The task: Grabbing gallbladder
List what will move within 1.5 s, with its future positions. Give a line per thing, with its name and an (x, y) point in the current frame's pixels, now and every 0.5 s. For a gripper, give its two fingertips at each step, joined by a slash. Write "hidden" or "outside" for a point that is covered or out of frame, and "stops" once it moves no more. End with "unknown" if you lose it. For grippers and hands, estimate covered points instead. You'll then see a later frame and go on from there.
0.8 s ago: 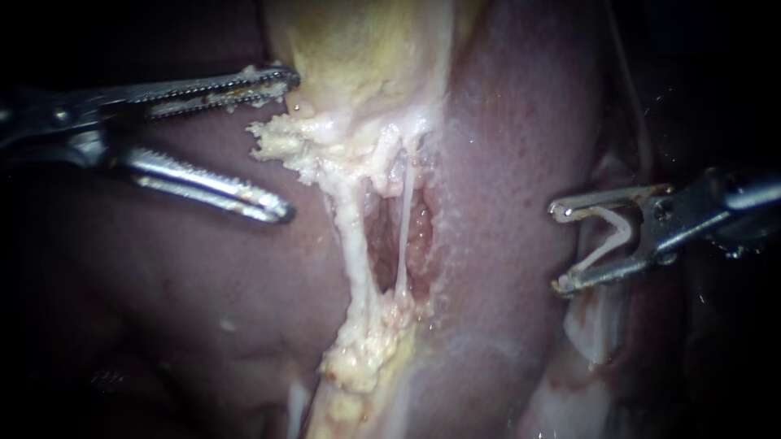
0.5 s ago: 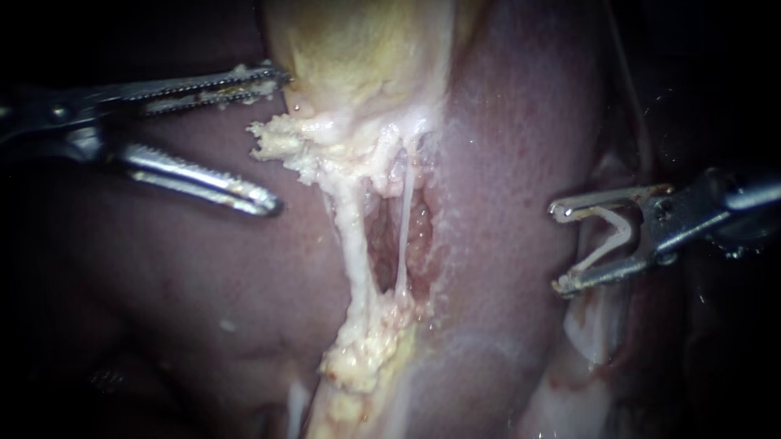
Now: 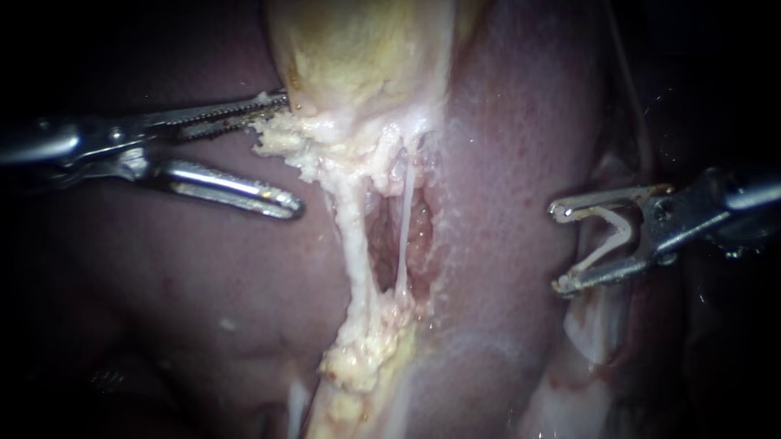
left gripper: (288, 101)/(299, 210) (321, 129)/(325, 171) (318, 140)/(320, 153) (278, 126)/(281, 137)

